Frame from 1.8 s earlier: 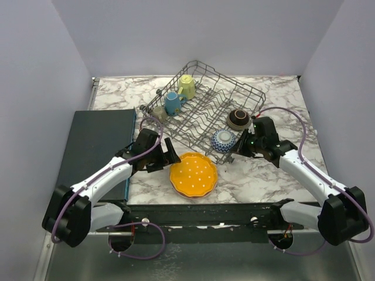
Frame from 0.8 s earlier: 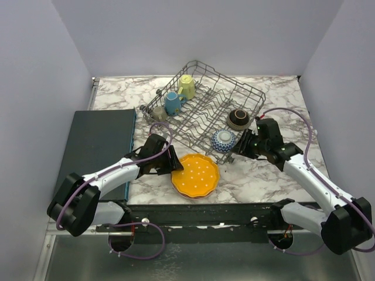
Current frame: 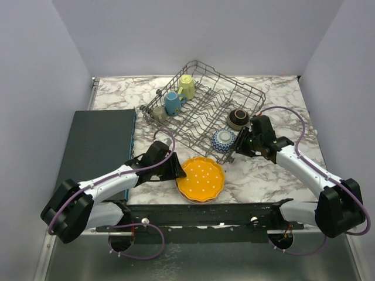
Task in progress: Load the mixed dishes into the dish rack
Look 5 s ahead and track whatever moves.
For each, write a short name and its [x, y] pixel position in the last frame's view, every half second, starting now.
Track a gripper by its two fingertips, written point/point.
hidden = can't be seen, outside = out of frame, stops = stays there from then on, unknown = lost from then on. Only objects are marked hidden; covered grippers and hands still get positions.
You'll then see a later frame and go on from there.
wire dish rack: [204, 112] [204, 112] [204, 112] [202, 111] [196, 111] [191, 111] stops
orange dotted plate: [200, 179] [203, 182] [204, 185] [201, 187] [199, 190] stops
pink dotted plate: [200, 181] [202, 184] [203, 187] [201, 191] [199, 193] stops
blue patterned bowl: [223, 140] [223, 140] [222, 141] [218, 142] [205, 143] [190, 143] [178, 141] stops
dark brown bowl: [238, 119] [238, 119] [238, 120] [235, 122] hidden hidden hidden [206, 134] stops
blue mug: [173, 103] [173, 103] [173, 103] [172, 101] [167, 97] [165, 92] [168, 87] stops
small grey cup: [159, 114] [159, 114] [159, 113] [157, 111] [151, 106] [148, 98] [151, 90] stops
robot's left gripper: [178, 177]/[186, 175] [180, 182]/[187, 181] [181, 189]/[184, 188] [178, 192]/[181, 191] [175, 195]/[178, 194] [174, 196]/[177, 195] [174, 196]/[178, 195] [175, 190]/[183, 189] [176, 177]/[188, 176] [167, 151]/[187, 151] [139, 136]/[160, 132]
robot's right gripper: [231, 148]/[237, 151] [232, 149]/[232, 149] [231, 149]/[231, 149] [224, 152]/[224, 152] [209, 153]/[209, 153] [189, 153]/[189, 153] [179, 150]/[179, 150] [178, 143]/[183, 144] [190, 129]/[199, 130] [222, 113]/[232, 114] [240, 111]/[250, 113]

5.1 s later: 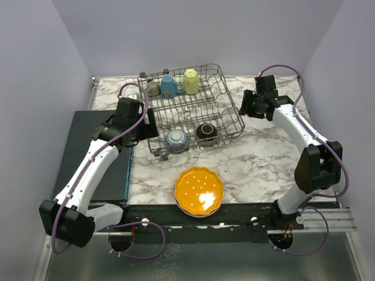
wire dish rack: [189, 111] [189, 111] [189, 111] [189, 111] [193, 111] [199, 112] stops
blue patterned bowl: [176, 141] [176, 141] [176, 141] [176, 141] [181, 141] [188, 142] stops
dark brown bowl: [206, 134] [206, 134] [206, 134] [206, 134] [211, 134] [218, 135] stops
blue mug: [169, 86] [169, 86] [169, 86] [169, 86] [173, 87] [179, 88] stops
yellow-green mug: [190, 81] [190, 81] [190, 81] [190, 81] [194, 82] [200, 83] stops
small grey cup: [153, 88] [153, 88] [153, 88] [153, 88] [156, 89] [162, 90] stops
robot's left gripper: [136, 135]/[156, 131] [138, 136]/[157, 131] [143, 138]/[155, 135] [148, 140]/[153, 139] [153, 141]/[154, 141] [163, 143]/[164, 143] [162, 143]/[169, 141] [159, 138]/[172, 135] [155, 142]/[169, 138] [164, 165]/[176, 162] [171, 179]/[180, 176]
robot's right gripper: [239, 113]/[249, 115] [237, 120]/[245, 121] [239, 122]/[242, 122] [240, 122]/[242, 122] [244, 121]/[245, 121] [253, 123]/[254, 123] [251, 122]/[257, 123] [252, 111]/[264, 115] [243, 117]/[255, 121] [229, 137]/[238, 139] [223, 152]/[232, 155]

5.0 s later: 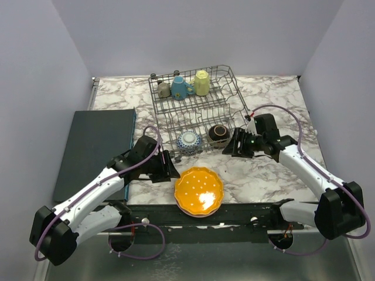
robot's left gripper: [171, 179]/[180, 176] [176, 181]/[184, 179] [172, 181]/[180, 178] [174, 186]/[181, 184] [176, 187]/[181, 186] [181, 188]/[184, 187] [183, 187]/[186, 187] [183, 187]/[186, 187] [181, 185]/[184, 184] stops
robot's right gripper: [223, 152]/[232, 155] [222, 158]/[231, 160] [223, 158]/[231, 161] [222, 160]/[231, 162] [222, 163]/[231, 165] [223, 163]/[230, 165] [224, 172]/[230, 173] [221, 183]/[228, 184] [219, 187]/[224, 188] [220, 192]/[220, 192] [220, 191]/[220, 191]

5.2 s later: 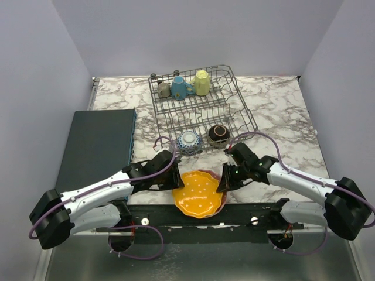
orange dotted plate: [197, 194] [194, 188] [192, 180] [192, 180] [191, 180] [191, 180] [191, 180] [192, 178] [194, 173] [195, 170] [197, 167]
robot's left gripper: [177, 187]/[184, 185] [173, 191]/[182, 189] [173, 196]/[182, 194] [167, 192]/[180, 188] [170, 183]/[179, 179] [173, 181]/[177, 179] [173, 182]/[176, 180] [174, 179]/[177, 178] [174, 177]/[177, 176] [176, 172]/[178, 170] [178, 170]/[180, 168]
robot's right gripper: [218, 190]/[218, 190] [214, 187]/[214, 187] [211, 182]/[211, 182] [211, 183]/[211, 183] [211, 183]/[211, 183] [211, 184]/[211, 184] [211, 184]/[211, 184] [209, 177]/[215, 178] [210, 172]/[220, 174] [209, 173]/[215, 175] [209, 173]/[210, 174]

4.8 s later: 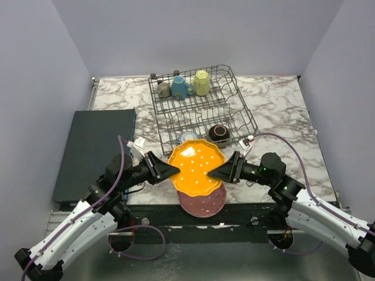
orange dotted plate: [197, 167] [198, 166] [199, 166] [199, 164] [200, 162] [202, 155] [205, 138] [209, 122] [212, 115] [222, 105] [225, 96]
robot's left gripper: [177, 170]/[179, 169] [179, 169]/[180, 167] [179, 169]/[181, 168] [179, 169]/[181, 167] [178, 168]/[183, 165] [175, 166]/[183, 163] [172, 162]/[182, 160] [167, 155]/[179, 155] [163, 154]/[176, 157] [161, 158]/[175, 161] [160, 158]/[173, 161]
robot's right gripper: [208, 174]/[211, 175] [211, 172]/[211, 173] [213, 171]/[213, 172] [212, 171]/[213, 172] [213, 166]/[215, 167] [213, 160]/[215, 161] [216, 149]/[219, 149] [217, 126]/[222, 126] [223, 104]/[228, 103] [229, 95]/[233, 95] [234, 86]/[238, 86]

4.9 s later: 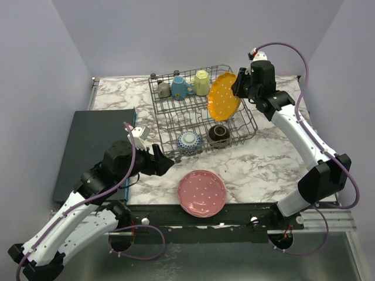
orange dotted plate: [224, 97] [228, 92] [231, 87] [231, 88] [229, 93] [228, 96] stops
robot's right gripper: [233, 86]/[237, 87] [239, 76]/[244, 76] [239, 74]/[244, 73] [236, 78]/[241, 77] [234, 81]/[238, 80] [232, 85]/[236, 84] [231, 88]/[234, 86] [231, 88]/[235, 87] [229, 87]/[240, 85] [227, 78]/[243, 76] [227, 82]/[245, 81]

